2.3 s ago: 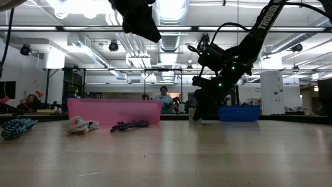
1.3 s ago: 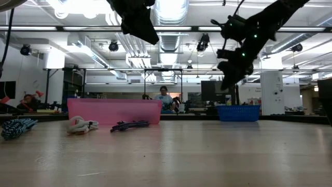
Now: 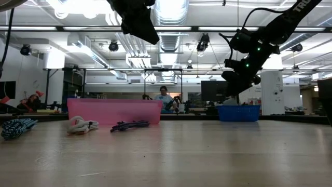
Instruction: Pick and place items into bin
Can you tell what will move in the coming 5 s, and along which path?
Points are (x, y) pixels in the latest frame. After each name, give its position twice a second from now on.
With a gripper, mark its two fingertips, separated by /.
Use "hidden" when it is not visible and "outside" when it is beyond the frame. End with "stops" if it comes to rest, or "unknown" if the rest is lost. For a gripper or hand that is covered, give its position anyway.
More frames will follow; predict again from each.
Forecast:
dark purple cable bundle: (130, 126) (130, 126) (130, 126) (130, 126) (130, 126) (130, 126) (130, 126) (130, 126) (129, 126) (132, 122) (140, 111)
robot's left gripper: (155, 43)/(157, 41) (155, 43)/(157, 41) (155, 43)/(157, 41) (156, 41)/(158, 39) (162, 35)/(165, 32) (148, 57)/(154, 52) (148, 85)/(154, 82) (146, 104)/(152, 103) (143, 115)/(149, 114) (139, 128)/(145, 129) (144, 129)/(144, 129)
robot's right gripper: (226, 97)/(231, 96) (205, 71)/(204, 74) (215, 65)/(213, 68) (213, 68)/(212, 70) (205, 59)/(204, 62) (204, 61)/(203, 63) (203, 61)/(202, 64) (203, 62)/(203, 65) stops

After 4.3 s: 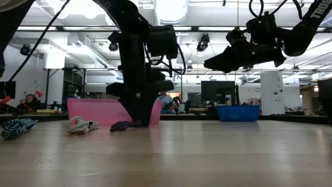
dark purple cable bundle: (129, 126) (137, 115) (144, 105) (149, 91) (142, 67) (131, 70) (121, 78) (115, 81) (128, 95) hidden hidden
robot's left gripper: (139, 125)/(145, 125) (140, 128)/(143, 129) (153, 122)/(153, 122) (169, 84)/(170, 84) (156, 58)/(156, 58) (143, 63)/(143, 63) (135, 68)/(135, 68) (129, 74)/(129, 74) (126, 74)/(129, 78) (127, 73)/(131, 78) (151, 79)/(156, 77)

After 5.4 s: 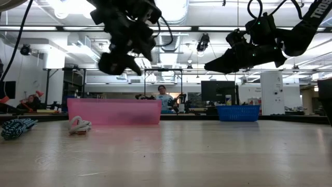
white cable bundle: (80, 126) (80, 126) (80, 126) (80, 126) (80, 126) (77, 125) (73, 121) (101, 96) (128, 72) (142, 64) (135, 81)
robot's left gripper: (143, 72)/(150, 62) (93, 91)/(104, 87) (94, 103)/(104, 102) (90, 115)/(102, 116) (81, 117)/(92, 118) (77, 127)/(87, 129) (82, 128)/(89, 130) (107, 128)/(107, 128) (168, 72)/(168, 72) (149, 46)/(150, 47) (144, 75)/(144, 75)

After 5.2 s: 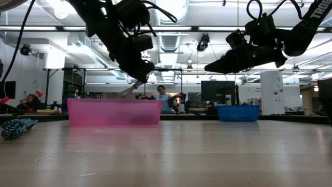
robot's left gripper: (144, 80)/(144, 80) (143, 77)/(146, 80) (166, 62)/(167, 60) (102, 52)/(108, 45) (73, 71)/(78, 69) (45, 87)/(40, 83) (50, 102)/(44, 100) (37, 105)/(26, 102) (49, 115)/(39, 113) (54, 118)/(45, 116) (77, 112)/(69, 108)

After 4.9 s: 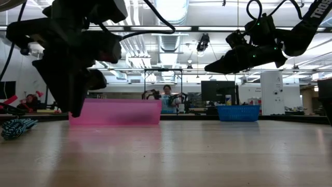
teal and black braided cable bundle: (18, 128) (18, 128) (18, 129) (17, 128) (31, 127) (70, 114) (145, 70) (130, 77) hidden hidden hidden
robot's left gripper: (76, 112)/(69, 109) (55, 105)/(33, 93) (23, 118)/outside (28, 134)/(1, 132) (22, 138)/(12, 138) (72, 120)/(71, 120) (149, 70)/(149, 70) (129, 77)/(129, 78) (125, 80)/(129, 83) (178, 58)/(179, 58) (159, 55)/(161, 55)

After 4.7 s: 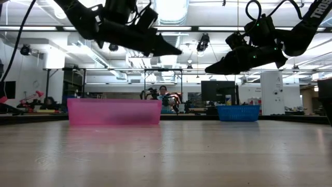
robot's left gripper: (177, 51)/(179, 51) (139, 52)/(139, 51) (106, 40)/(105, 39) (99, 40)/(97, 38) (88, 51)/(86, 51) (82, 53)/(82, 53) (82, 56)/(82, 56) (82, 59)/(82, 59) (81, 53)/(81, 53) stops
robot's right gripper: (205, 70)/(204, 71) (205, 70)/(204, 71) (205, 71)/(204, 71) (208, 77)/(206, 78) (208, 76)/(206, 77) (212, 80)/(209, 82) (203, 52)/(202, 54) (228, 47)/(228, 47) (252, 44)/(252, 44) (258, 47)/(258, 47) (264, 41)/(264, 41)

